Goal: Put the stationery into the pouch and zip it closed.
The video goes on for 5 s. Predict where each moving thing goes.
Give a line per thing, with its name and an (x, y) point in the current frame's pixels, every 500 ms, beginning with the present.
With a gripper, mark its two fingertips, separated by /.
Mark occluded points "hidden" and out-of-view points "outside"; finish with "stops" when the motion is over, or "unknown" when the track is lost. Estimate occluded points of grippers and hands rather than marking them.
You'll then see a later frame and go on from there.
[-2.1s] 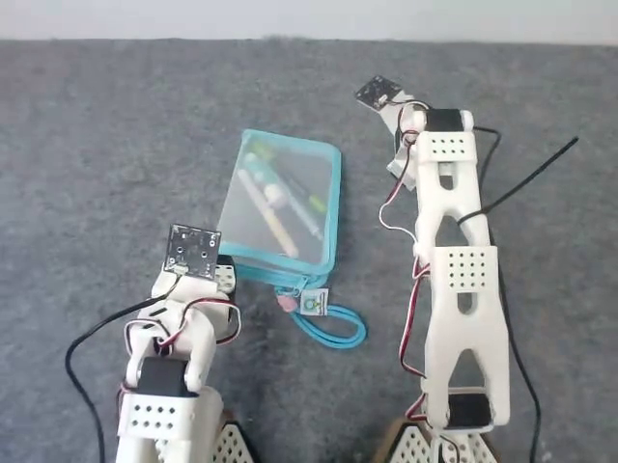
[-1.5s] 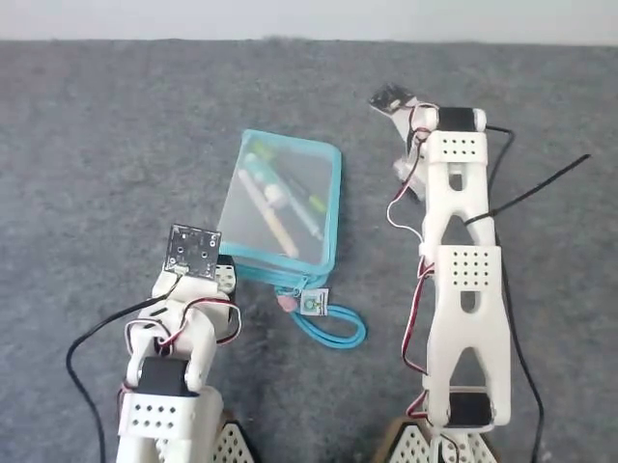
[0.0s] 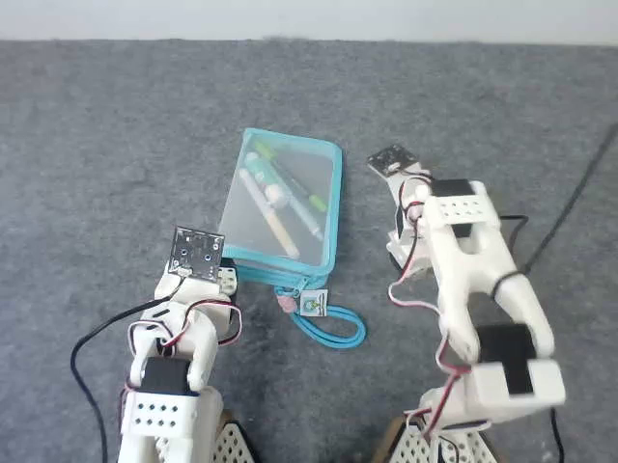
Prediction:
blue mesh zipper pouch: (284, 206) (284, 206) (284, 206) (288, 205) (294, 204) (293, 203) (282, 198) (267, 193) stops
teal and white glue stick: (266, 179) (266, 179) (266, 179) (269, 179) (272, 177) (272, 177) hidden (238, 173) (240, 173) stops
green pen: (291, 177) (291, 177) (291, 177) (294, 176) (297, 175) (297, 174) (278, 169) (255, 163) (263, 164) stops
beige and white pen: (268, 213) (268, 213) (268, 213) (273, 212) (278, 210) (278, 210) hidden (253, 202) stops
light blue pen: (294, 202) (294, 202) (294, 202) (297, 199) (300, 195) (300, 195) hidden hidden (274, 186) stops
left gripper: (219, 257)/(226, 258) (219, 257)/(226, 258) (219, 257)/(226, 258) (226, 256)/(233, 258) (235, 256)/(242, 258) (235, 255)/(242, 257) (235, 253)/(244, 254) (233, 249)/(241, 250) (224, 248)/(232, 249) (220, 249)/(228, 250) (227, 249)/(236, 251)
right gripper: (413, 253)/(425, 245) (417, 267)/(429, 259) (423, 270)/(435, 262) (374, 272)/(392, 259) (314, 275)/(338, 254) (299, 263)/(323, 245) (293, 249)/(316, 233) (302, 233)/(322, 218) (325, 224)/(345, 207) (317, 257)/(362, 220) (307, 262)/(343, 209)

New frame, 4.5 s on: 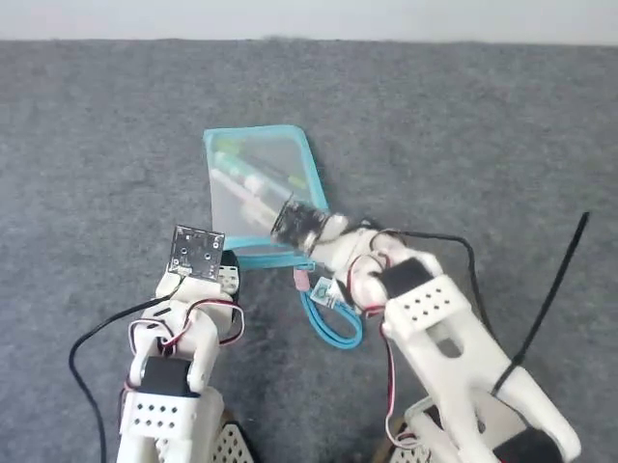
blue mesh zipper pouch: (267, 197) (268, 197) (268, 197) (267, 196) (260, 190) (253, 189) (252, 198) stops
teal and white glue stick: (239, 172) (243, 173) (243, 174) (243, 173) (239, 170) (228, 172) (221, 176) stops
green pen: (261, 165) (264, 165) (264, 165) (263, 165) (257, 163) (246, 161) (240, 161) stops
beige and white pen: (253, 202) (255, 203) (255, 203) (254, 201) (250, 197) (244, 200) (243, 211) stops
light blue pen: (272, 186) (276, 188) (276, 188) (275, 188) (267, 184) (258, 182) stops
left gripper: (220, 249)/(228, 250) (227, 249)/(236, 251) (227, 249)/(236, 251) (227, 249)/(236, 251) (221, 238)/(236, 240) (188, 218)/(221, 219) (162, 219)/(204, 219) (175, 231)/(209, 232) stops
right gripper: (317, 257)/(362, 220) (307, 262)/(343, 209) (308, 260)/(338, 215) (308, 252)/(329, 221) (307, 227)/(318, 213) (310, 208)/(319, 199) (311, 222)/(323, 210) (307, 246)/(323, 233) (307, 246)/(324, 237) (307, 247)/(325, 241) (321, 246)/(334, 242)

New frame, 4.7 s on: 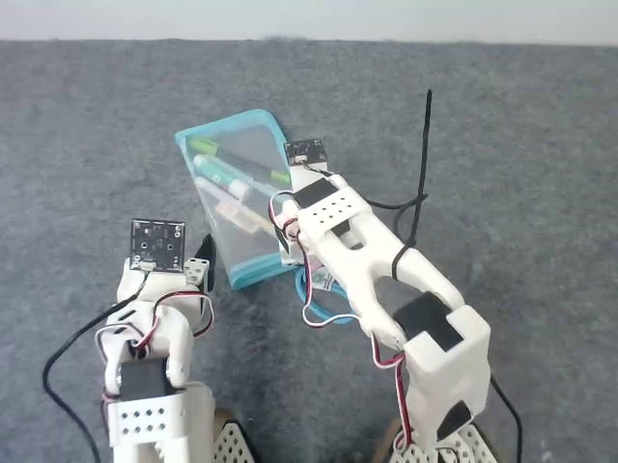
blue mesh zipper pouch: (252, 198) (252, 198) (248, 192) (252, 183) (254, 179) (250, 177) (238, 177) (231, 177) (240, 177) (249, 178) (259, 179)
teal and white glue stick: (221, 176) (221, 176) (217, 174) (219, 176) (223, 178) (222, 178) (216, 177) (212, 176) (217, 172) (222, 169) (227, 166)
green pen: (240, 161) (240, 161) (235, 156) (231, 149) (235, 150) (234, 153) (225, 156) (220, 158) (231, 157) (241, 155) (250, 154)
beige and white pen: (243, 211) (243, 211) (241, 207) (248, 209) (253, 206) (249, 203) (233, 203) (221, 202) (227, 198) (233, 195) (240, 191)
light blue pen: (256, 186) (256, 186) (252, 180) (251, 179) (252, 179) (247, 179) (234, 179) (225, 179) (233, 177) (241, 174) (251, 171)
left gripper: (176, 232)/(210, 233) (176, 232)/(210, 233) (176, 232)/(210, 233) (192, 237)/(237, 250) (213, 242)/(259, 261) (223, 243)/(268, 263) (217, 238)/(261, 254) (210, 234)/(254, 246) (200, 232)/(248, 243) (189, 229)/(243, 239) (178, 226)/(237, 234)
right gripper: (307, 247)/(325, 242) (330, 245)/(340, 242) (332, 227)/(340, 224) (333, 205)/(341, 201) (323, 192)/(332, 188) (307, 185)/(316, 180) (286, 182)/(295, 177) (273, 180)/(281, 174) (288, 175)/(297, 170) (304, 171)/(313, 167) (318, 168)/(327, 164)

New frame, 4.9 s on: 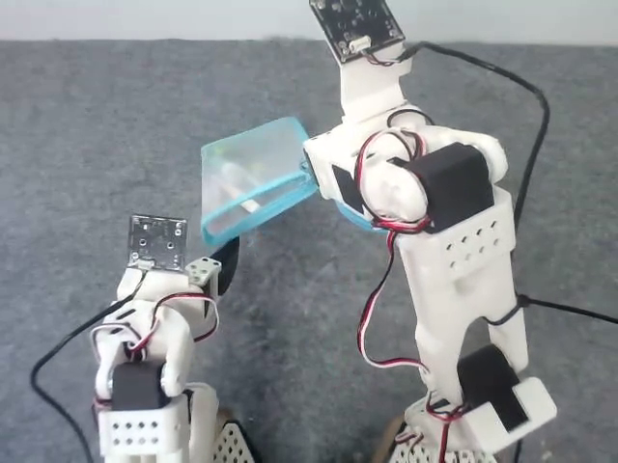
blue mesh zipper pouch: (257, 178) (267, 181) (276, 183) (276, 182) (271, 179) (262, 178) (265, 181) (263, 184) (260, 188) stops
green pen: (249, 154) (255, 151) (261, 147) (261, 151) (258, 152) (255, 154) (255, 154) (256, 157) (258, 160) stops
beige and white pen: (238, 192) (252, 187) (266, 182) (266, 182) (261, 177) (252, 176) (255, 176) (254, 181) (252, 187) stops
light blue pen: (248, 173) (261, 166) (274, 160) (275, 164) (270, 165) (264, 166) (264, 165) (266, 169) (268, 174) stops
left gripper: (181, 228)/(238, 236) (168, 220)/(229, 223) (156, 213)/(220, 209) (176, 224)/(258, 230) (189, 227)/(268, 236) (177, 228)/(247, 231) (155, 228)/(227, 231) (155, 228)/(225, 230) (161, 228)/(227, 228) stops
right gripper: (317, 168)/(325, 164) (325, 169)/(334, 166) (334, 170)/(343, 167) (336, 172)/(345, 169) (331, 170)/(340, 167) (323, 172)/(332, 168) (325, 177)/(334, 173) (320, 192)/(334, 183) (312, 211)/(334, 195) (298, 227)/(325, 206) (270, 244)/(297, 221)

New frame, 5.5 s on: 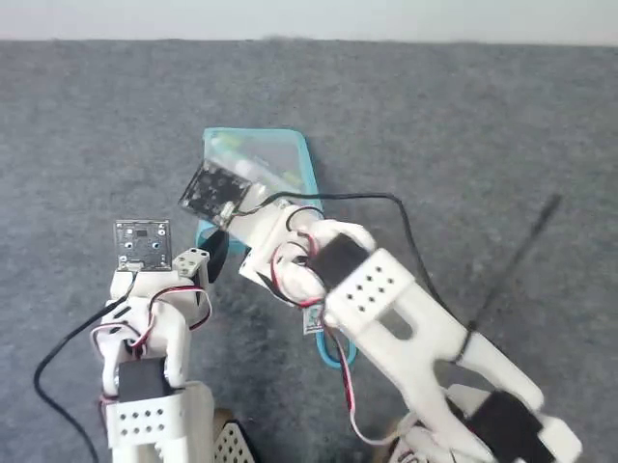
blue mesh zipper pouch: (258, 190) (255, 188) (245, 196) (235, 204) (229, 208) (229, 208) (229, 208) (226, 205) (222, 198) (223, 195) (224, 193)
teal and white glue stick: (235, 162) (234, 157) (223, 166) (211, 175) (205, 180) (205, 180) (205, 180) (204, 179) (203, 177) (207, 174) (210, 171)
green pen: (259, 162) (257, 160) (247, 168) (237, 175) (231, 179) (231, 179) (231, 179) (230, 179) (228, 178) hidden hidden
beige and white pen: hidden hidden hidden hidden (222, 207) (222, 207) (222, 207) (220, 206) (215, 201) (214, 197) (213, 193)
light blue pen: (269, 177) (267, 176) (258, 183) (248, 191) (242, 196) (242, 196) (242, 196) (240, 195) hidden hidden hidden
left gripper: (164, 229)/(228, 227) (163, 229)/(226, 226) (165, 233)/(208, 231) (168, 237)/(190, 237) (169, 239)/(179, 240) (169, 239)/(179, 240) (169, 239)/(179, 240) (168, 237)/(178, 238) (159, 219)/(171, 223) (184, 227)/(209, 234) (209, 235)/(247, 246)
right gripper: (253, 241)/(280, 218) (256, 234)/(278, 214) (262, 240)/(287, 213) (268, 246)/(297, 213) (274, 253)/(308, 209) (281, 262)/(321, 200) (267, 269)/(301, 205) (260, 246)/(283, 205) (265, 220)/(273, 210) stops

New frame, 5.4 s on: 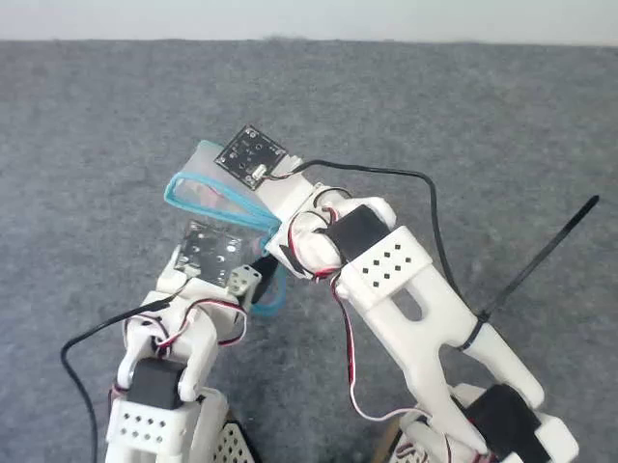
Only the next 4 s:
blue mesh zipper pouch: (225, 191) (223, 187) (218, 185) (210, 186) (210, 186) (210, 186) (216, 183) (246, 177) (280, 171)
teal and white glue stick: (213, 168) (217, 158) (217, 156) (214, 161) (214, 161) (214, 161) hidden hidden (267, 141)
green pen: hidden hidden hidden (234, 168) (234, 168) (234, 168) hidden hidden (291, 142)
beige and white pen: (212, 190) (213, 182) (217, 180) (221, 184) (221, 184) (221, 184) hidden hidden (279, 171)
left gripper: (229, 241)/(277, 255) (221, 240)/(234, 244) (198, 238)/(207, 240) (185, 236)/(194, 237) (185, 236)/(194, 237) (185, 236)/(194, 237) (187, 235)/(196, 236) (180, 231)/(189, 232) (170, 229)/(179, 230)
right gripper: (268, 219)/(276, 210) (268, 226)/(276, 216) (278, 234)/(292, 218) (280, 244)/(306, 213) (257, 254)/(293, 200) (238, 232)/(270, 185) (245, 219)/(264, 194) (281, 210)/(291, 199) (320, 205)/(328, 197)

